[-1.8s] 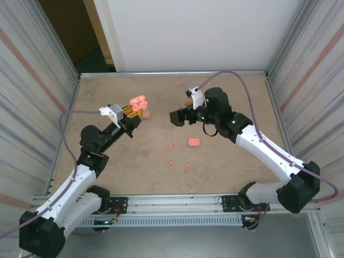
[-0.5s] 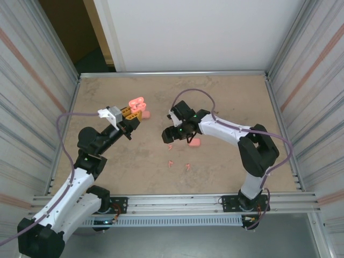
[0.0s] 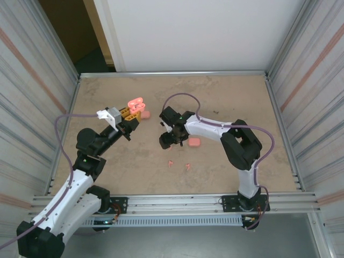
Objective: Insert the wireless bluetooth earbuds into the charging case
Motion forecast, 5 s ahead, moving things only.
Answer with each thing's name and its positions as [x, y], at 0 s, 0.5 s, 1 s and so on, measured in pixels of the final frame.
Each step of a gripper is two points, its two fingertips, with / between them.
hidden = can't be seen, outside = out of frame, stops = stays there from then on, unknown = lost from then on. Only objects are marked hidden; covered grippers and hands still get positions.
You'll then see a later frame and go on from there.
robot's right gripper: [165, 145]/[176, 139] [167, 148]/[177, 141] [169, 148]/[178, 142] [172, 149]/[179, 144] [170, 145]/[178, 140] [168, 143]/[174, 139] [168, 145]/[174, 142] [168, 146]/[173, 143] [169, 145]/[171, 143] [170, 134]/[173, 132] [173, 118]/[176, 116]

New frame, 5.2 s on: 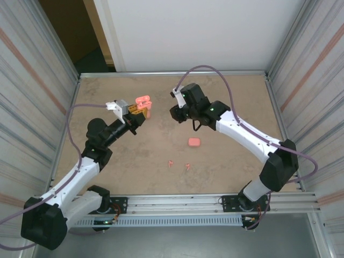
pink charging case: [144, 103] [147, 102] [154, 103] [155, 104] [155, 103] [155, 103] [155, 103] [155, 102] stops
robot's left gripper: [144, 107]/[146, 109] [147, 106]/[149, 108] [154, 108]/[156, 110] [155, 107]/[157, 109] [155, 107]/[157, 109] [155, 107]/[157, 109] [155, 106]/[157, 108] [155, 105]/[157, 108] [154, 105]/[156, 107] stops
robot's right gripper: [173, 111]/[176, 109] [170, 98]/[174, 96] [164, 92]/[168, 89] [159, 97]/[162, 94] [158, 99]/[161, 96] [157, 101]/[161, 97] [154, 97]/[162, 91] [159, 92]/[168, 84] [176, 90]/[190, 84] [190, 90]/[205, 86] [198, 88]/[213, 88]

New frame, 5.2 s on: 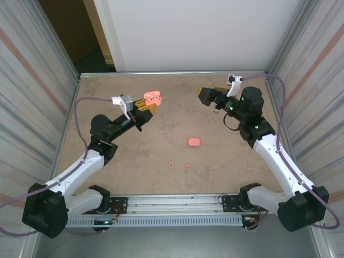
pink charging case: [153, 99] [153, 95] [156, 91] [160, 88] [162, 88] [163, 86] [164, 86] [165, 86] [165, 86] [166, 87] [166, 90]
pink earbud: [156, 99] [157, 96] [160, 91] [164, 88] [166, 88] [167, 86] hidden hidden hidden hidden hidden
robot's left gripper: [153, 103]/[155, 105] [152, 100]/[154, 103] [156, 94]/[158, 97] [161, 91]/[162, 95] [163, 91]/[164, 95] [164, 90]/[165, 94] stops
robot's right gripper: [200, 88]/[214, 89] [202, 86]/[214, 87] [199, 89]/[208, 87] [193, 86]/[199, 81] [184, 85]/[188, 79] [176, 86]/[179, 79] [170, 87]/[173, 80] [168, 87]/[170, 79] [168, 87]/[170, 79] [168, 89]/[170, 79] [169, 91]/[170, 79]

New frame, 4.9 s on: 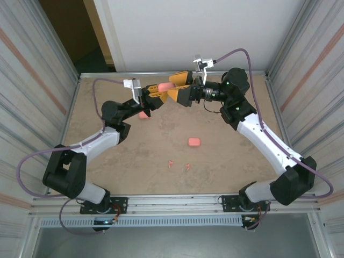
pink charging case: [166, 89] [166, 93] [166, 98] [169, 102] [171, 107] [174, 112] [174, 115] stops
robot's left gripper: [166, 90]/[167, 93] [167, 93]/[168, 96] [164, 98]/[166, 100] [166, 104]/[168, 105] [169, 110]/[172, 111] [173, 113]/[175, 113] [172, 116]/[175, 115] [169, 117]/[175, 117] [168, 104]/[174, 105] [152, 98]/[162, 101] [138, 102]/[152, 107]
robot's right gripper: [169, 90]/[170, 79] [171, 93]/[174, 81] [177, 95]/[188, 88] [184, 98]/[198, 92] [189, 101]/[204, 94] [191, 102]/[208, 96] [192, 102]/[209, 96] [195, 101]/[211, 95] [201, 104]/[217, 96] [200, 126]/[210, 111] [200, 139]/[206, 122]

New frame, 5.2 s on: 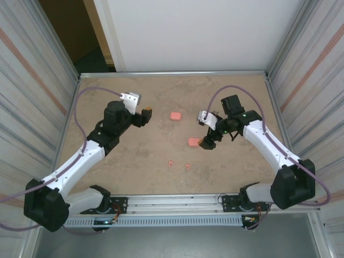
pink charging case: [194, 142] [194, 142] [194, 142] [194, 141] [193, 141] [193, 139] [189, 128] [187, 121] [185, 119] [184, 118] [184, 117]
robot's left gripper: [135, 103]/[149, 109] [127, 105]/[143, 111] [126, 107]/[142, 112] [126, 107]/[142, 112] [126, 108]/[142, 113] [127, 108]/[143, 113] [131, 109]/[146, 114] [139, 108]/[153, 113] [161, 115]/[171, 119] [174, 116]/[182, 118] [178, 117]/[184, 119]
robot's right gripper: [199, 142]/[204, 125] [198, 146]/[200, 129] [196, 146]/[197, 128] [197, 148]/[197, 134] [195, 146]/[195, 137] [195, 144]/[195, 137] [191, 131]/[191, 123] [188, 123]/[189, 115] [186, 121]/[188, 112] stops

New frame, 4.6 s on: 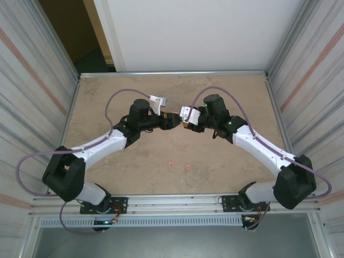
pink charging case: [184, 117] [184, 117] [184, 117] [184, 115] [182, 111] [177, 107] [176, 106] [177, 104] [176, 103] [175, 101] [175, 100]
robot's left gripper: [175, 116]/[182, 118] [179, 118]/[185, 120] [183, 119]/[186, 119] [184, 119]/[185, 119] [182, 113]/[184, 115] [175, 108]/[177, 111] [174, 106]/[176, 110] [175, 104]/[177, 108] stops
robot's right gripper: [184, 122]/[186, 113] [184, 121]/[186, 113] [184, 121]/[186, 113] [184, 121]/[187, 112] [185, 124]/[192, 108] [190, 116]/[199, 102] [187, 111]/[194, 95] [183, 104]/[189, 89] [182, 100]/[189, 86] [182, 96]/[190, 83] [185, 98]/[193, 85]

